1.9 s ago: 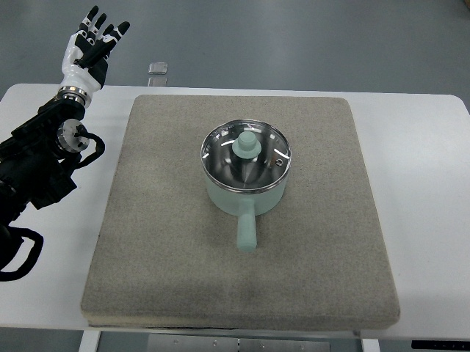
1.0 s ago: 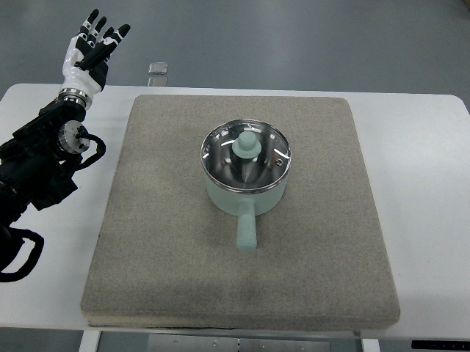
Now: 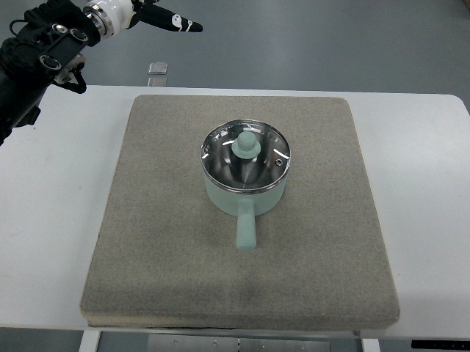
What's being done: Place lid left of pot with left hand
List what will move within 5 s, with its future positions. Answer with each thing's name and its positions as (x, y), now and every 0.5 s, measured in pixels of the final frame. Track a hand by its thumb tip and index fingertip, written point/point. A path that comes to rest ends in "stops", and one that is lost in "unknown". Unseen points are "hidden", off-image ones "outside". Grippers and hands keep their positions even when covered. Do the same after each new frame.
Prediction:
black and white robot left hand: (201, 29)/(192, 0) (240, 99)/(282, 49) (218, 140)/(279, 112) (215, 130)/(275, 102) (213, 125)/(272, 98) (211, 136)/(271, 117) (209, 145)/(270, 131) (210, 148)/(270, 132) (212, 149)/(272, 132) (215, 149)/(275, 130) (218, 150)/(278, 132)

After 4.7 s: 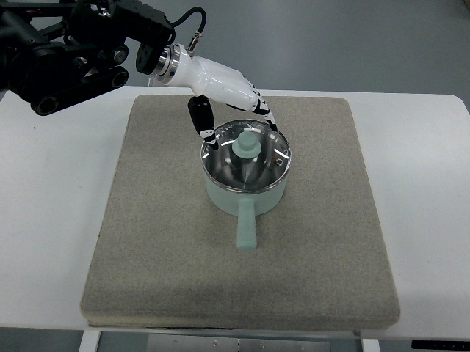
glass lid with mint green knob: (246, 155) (246, 155) (246, 155) (246, 155) (245, 155) (243, 155) (244, 153) (233, 141) (200, 116) (172, 105) (155, 121)
black and white robot left hand: (216, 149)/(275, 130) (220, 151)/(279, 132) (222, 151)/(279, 132) (223, 150)/(271, 136) (228, 147)/(260, 141) (233, 144)/(255, 142) (234, 142)/(256, 140) (223, 131)/(245, 127) (190, 107)/(210, 101) (162, 97)/(181, 88) (145, 113)/(163, 105)

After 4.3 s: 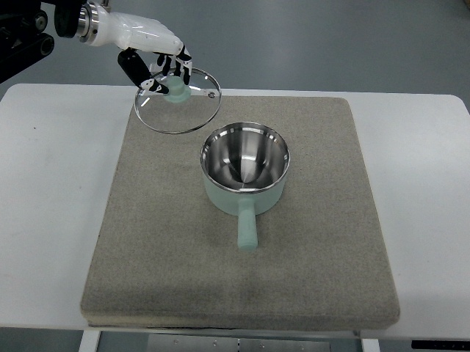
glass lid with mint green knob: (178, 100) (161, 116) (143, 132) (140, 140) (148, 142) (155, 143) (159, 140) stops
black and white robot left hand: (167, 92)/(187, 83) (151, 108)/(168, 99) (134, 124)/(150, 116) (131, 133)/(146, 125) (139, 135)/(154, 126) (146, 137)/(161, 128) (147, 134)/(167, 118) (146, 118)/(170, 88) (147, 77)/(160, 32) (144, 55)/(137, 13) (135, 41)/(119, 9)

